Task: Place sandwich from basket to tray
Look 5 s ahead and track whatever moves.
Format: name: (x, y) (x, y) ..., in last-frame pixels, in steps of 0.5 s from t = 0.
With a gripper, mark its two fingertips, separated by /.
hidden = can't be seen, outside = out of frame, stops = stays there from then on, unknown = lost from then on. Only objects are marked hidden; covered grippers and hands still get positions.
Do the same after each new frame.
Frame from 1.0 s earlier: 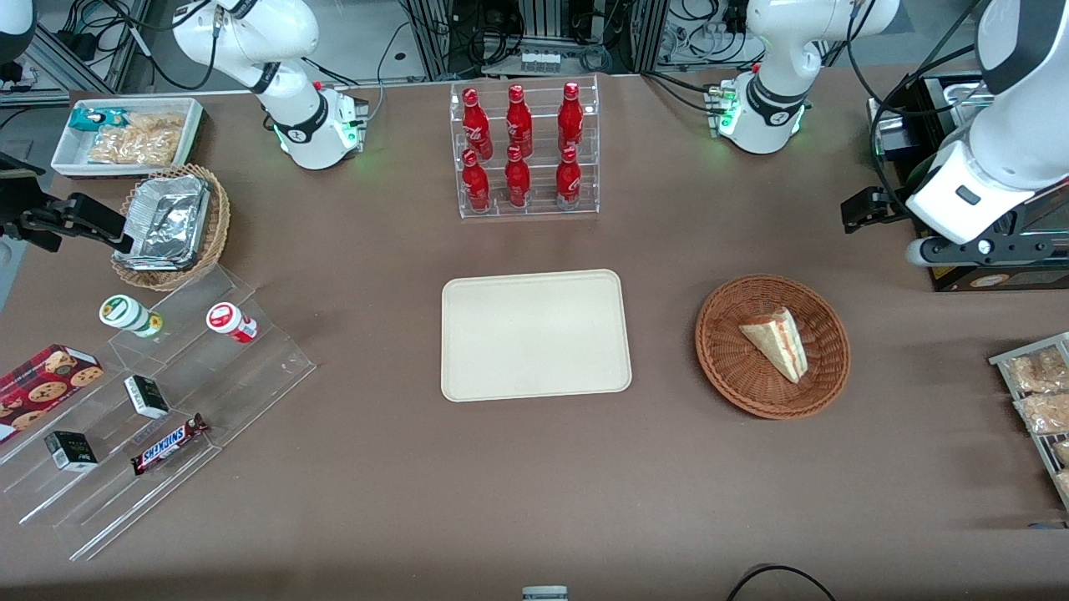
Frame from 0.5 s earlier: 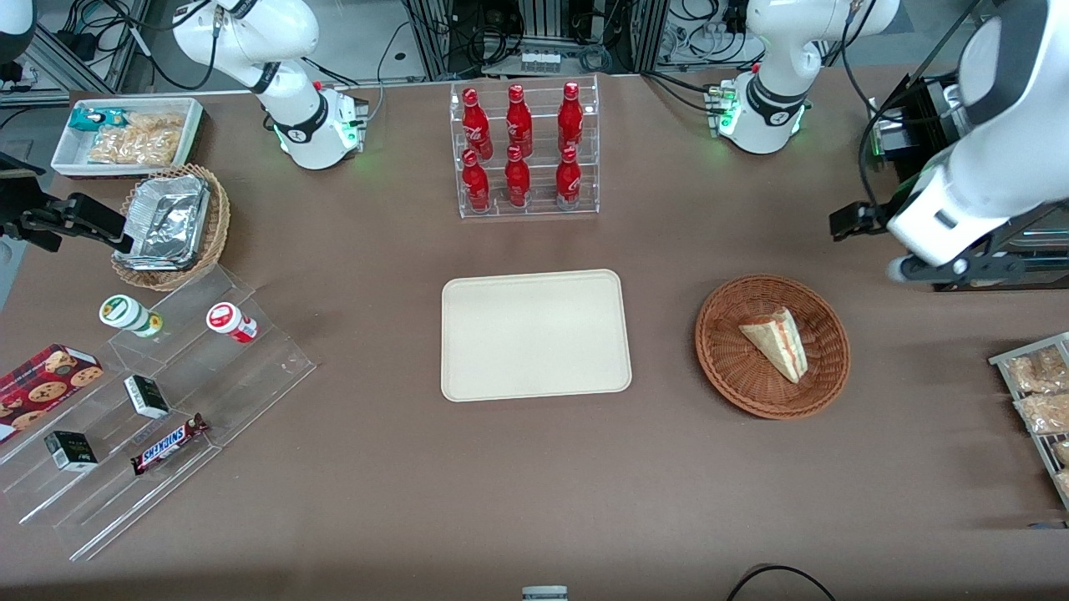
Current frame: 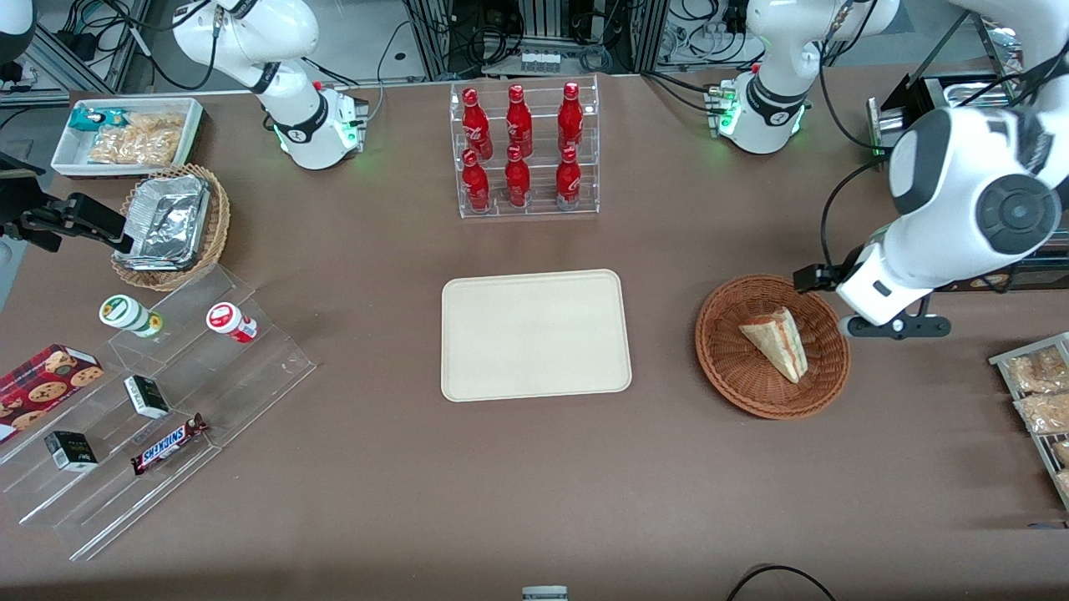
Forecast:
triangular sandwich: (777, 342) (777, 342) (777, 342) (777, 342) (748, 344) (710, 347) (667, 348) (576, 339) (549, 340) stops
gripper: (802, 289)/(858, 288) (780, 318)/(829, 312) (776, 336)/(810, 309) (765, 350)/(793, 320) (770, 330)/(784, 319) (754, 318)/(762, 317) (664, 326)/(672, 326) (577, 319)/(585, 319) (544, 323)/(551, 323) (528, 332)/(553, 329) (551, 329)/(599, 320)

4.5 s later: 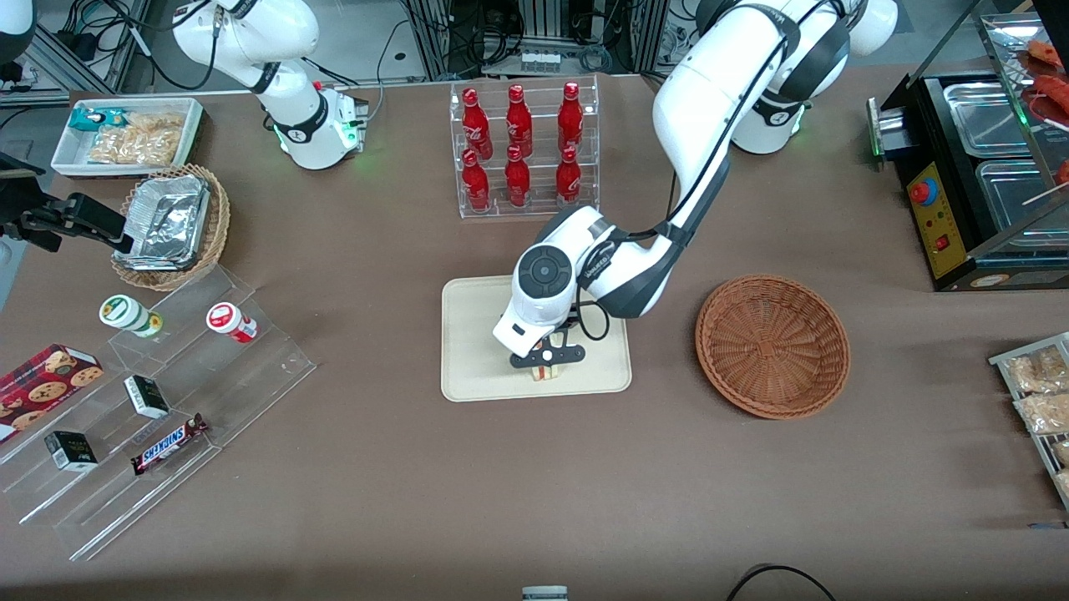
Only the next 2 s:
gripper: (528, 332)/(554, 329) (552, 330)/(601, 320) (643, 349)/(691, 330) (712, 341)/(764, 323) (797, 289)/(857, 282)

